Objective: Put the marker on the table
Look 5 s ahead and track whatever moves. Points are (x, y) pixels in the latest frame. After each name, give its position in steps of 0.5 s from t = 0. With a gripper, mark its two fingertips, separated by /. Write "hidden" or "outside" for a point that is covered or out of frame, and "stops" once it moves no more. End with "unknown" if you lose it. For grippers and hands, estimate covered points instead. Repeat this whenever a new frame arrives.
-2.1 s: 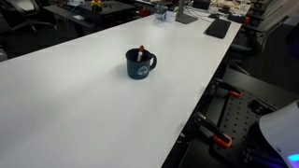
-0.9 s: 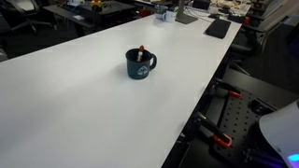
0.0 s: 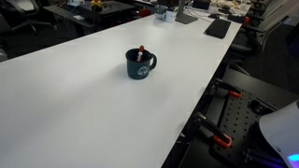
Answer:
gripper: outside/(164, 4) outside/(166, 8) (194, 6)/(172, 14) (194, 8)/(172, 16) (187, 4)/(165, 10) (186, 5)/(165, 11) (176, 5)/(156, 11) (165, 14)/(147, 20) (166, 14)/(148, 20) (159, 20)/(142, 25) (158, 22)/(142, 28)

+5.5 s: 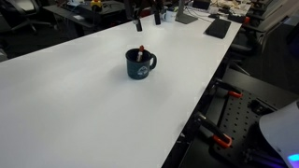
gripper: (157, 25)/(141, 31) (150, 29)/(135, 35) (148, 33)/(132, 39) (150, 35)/(134, 40) (153, 39)/(137, 45) (153, 40)/(137, 45) (153, 43)/(138, 48) (152, 44)/(137, 49) (150, 48)/(142, 52) stops

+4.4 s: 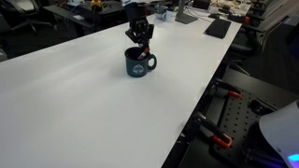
gripper: (148, 51)/(145, 52) (149, 50)/(143, 53) (151, 46)/(139, 51) (152, 44)/(136, 50) (152, 46)/(137, 51) (152, 46)/(137, 51) (152, 46)/(137, 51) (152, 45)/(137, 51) (152, 48)/(137, 54) stops

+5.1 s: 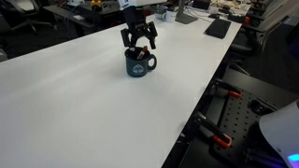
gripper: (153, 49)/(138, 56) (153, 51)/(139, 57) (154, 52)/(139, 59) (154, 52)/(139, 59) (154, 43)/(138, 49) (154, 41)/(138, 47) (153, 50)/(138, 57) (153, 49)/(139, 56) (154, 44)/(139, 51) (153, 48)/(142, 53) (149, 52)/(147, 53)

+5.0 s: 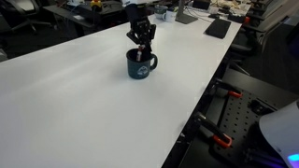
gripper: (149, 52)/(147, 53) (152, 51)/(145, 54) (154, 50)/(142, 55) (154, 46)/(139, 52) (152, 45)/(139, 51) (152, 48)/(143, 52) (152, 43)/(137, 50) (149, 45)/(133, 52) (149, 48)/(132, 54) stops

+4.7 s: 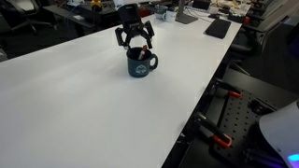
red-capped white marker: (140, 58) (138, 59) (141, 59) (145, 57) (149, 49) (153, 38) (163, 31) (174, 42) (178, 57) (180, 66) (180, 70)
dark green mug: (141, 62) (138, 63) (138, 64) (147, 64) (147, 64) stops
gripper: (150, 49)/(132, 55) (148, 52)/(137, 56) (145, 51)/(140, 53) (145, 52)/(141, 54) (146, 51)/(142, 52) (153, 32)/(149, 34) (163, 23)/(158, 24) (174, 36)/(170, 38) (182, 51)/(178, 52) (180, 59)/(176, 60) (182, 61)/(174, 62)

